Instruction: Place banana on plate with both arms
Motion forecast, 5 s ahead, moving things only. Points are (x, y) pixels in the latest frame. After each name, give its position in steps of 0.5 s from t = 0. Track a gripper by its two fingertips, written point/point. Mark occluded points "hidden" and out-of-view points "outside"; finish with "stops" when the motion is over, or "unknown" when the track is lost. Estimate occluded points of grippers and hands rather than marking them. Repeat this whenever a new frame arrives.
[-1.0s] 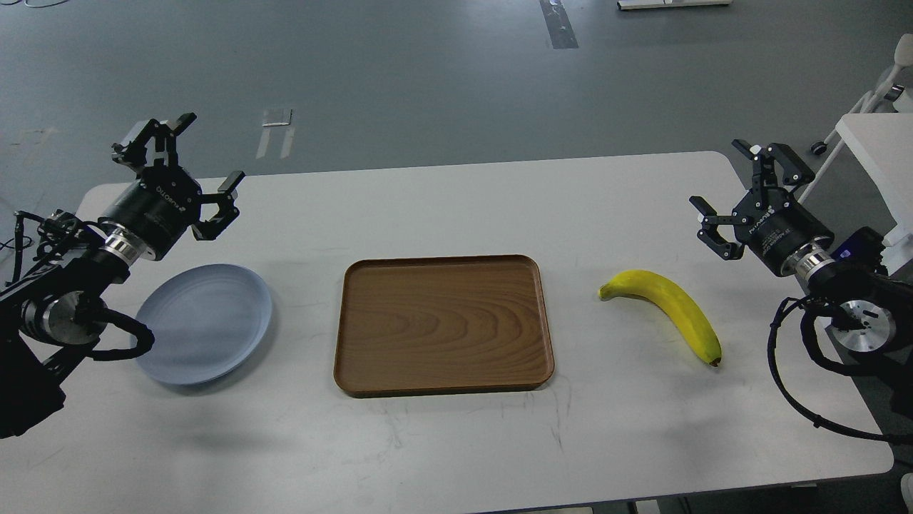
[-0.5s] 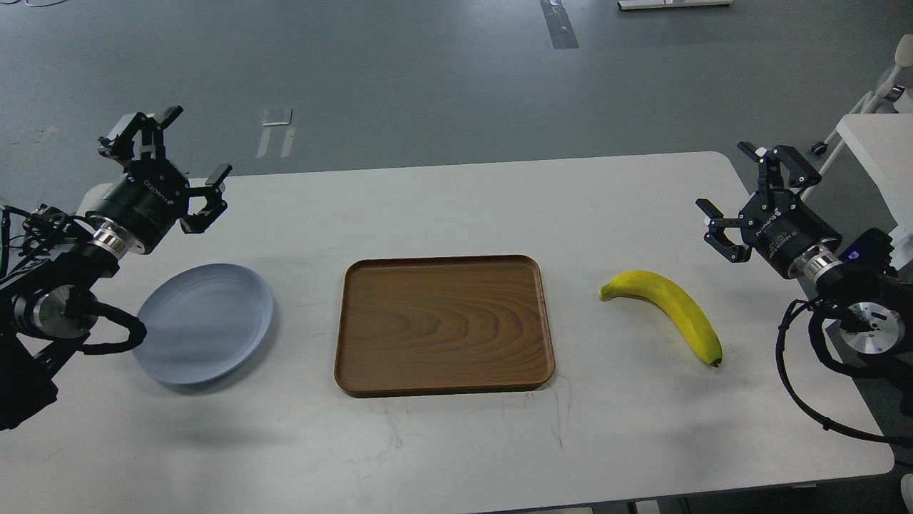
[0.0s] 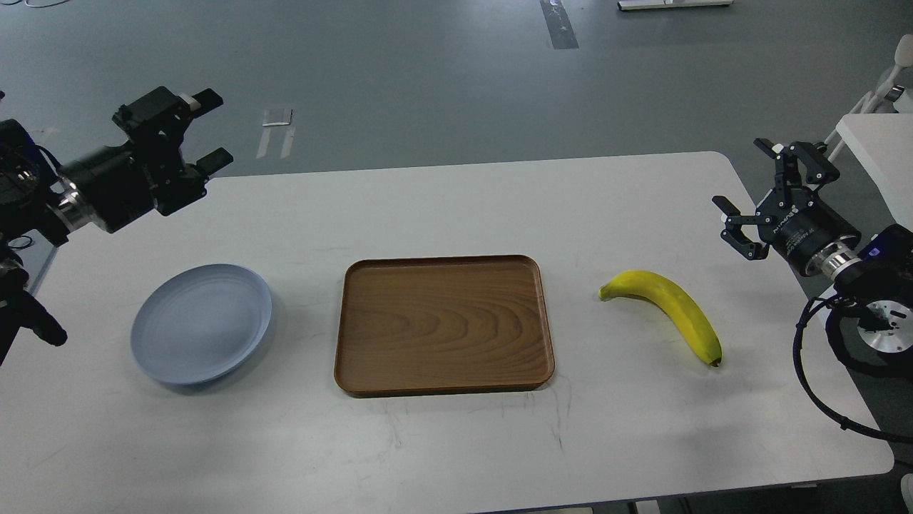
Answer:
light blue plate: (203, 324) (203, 324) (203, 324) (203, 324) (203, 324) (200, 317) (245, 268) (388, 265) (442, 301) (450, 316) (455, 318)
robot's left gripper: (193, 79)/(216, 137) (247, 230)/(208, 228) (157, 285)/(105, 276) (174, 299)/(130, 294) (162, 315)/(132, 313) (149, 312)/(149, 312) (177, 246)/(177, 246) (360, 222)/(360, 222) (422, 258)/(422, 258) (430, 280)/(396, 263) (431, 197)/(397, 213)
robot's right gripper: (763, 140)/(722, 193) (765, 140)/(723, 193) (765, 140)/(723, 193) (764, 140)/(722, 192) (765, 139)/(724, 192) (765, 139)/(723, 192) (768, 138)/(725, 191) (826, 127)/(780, 182) (857, 132)/(809, 187) stops

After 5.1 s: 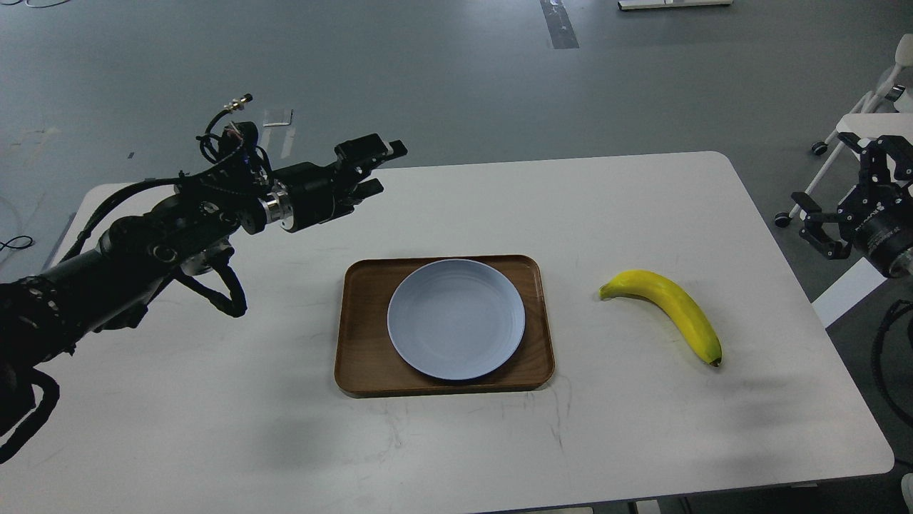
yellow banana: (669, 306) (669, 306) (669, 306) (669, 306) (669, 306) (673, 301) (633, 274) (547, 244) (476, 279) (465, 295) (461, 304)
robot's left gripper: (403, 144)/(382, 181) (183, 112)/(221, 163) (169, 122)/(212, 171) (170, 121)/(213, 170) (171, 121)/(214, 170) (171, 120)/(214, 169) (167, 114)/(211, 164) stops
robot's right gripper: (852, 133)/(805, 188) (819, 154)/(787, 210) (726, 183)/(751, 214) (708, 292)/(752, 284) (661, 297)/(700, 284) (678, 307)/(679, 306) (669, 257)/(669, 257) (548, 245)/(548, 245) (483, 280)/(487, 277) (467, 305)/(492, 286) (473, 228)/(512, 216)

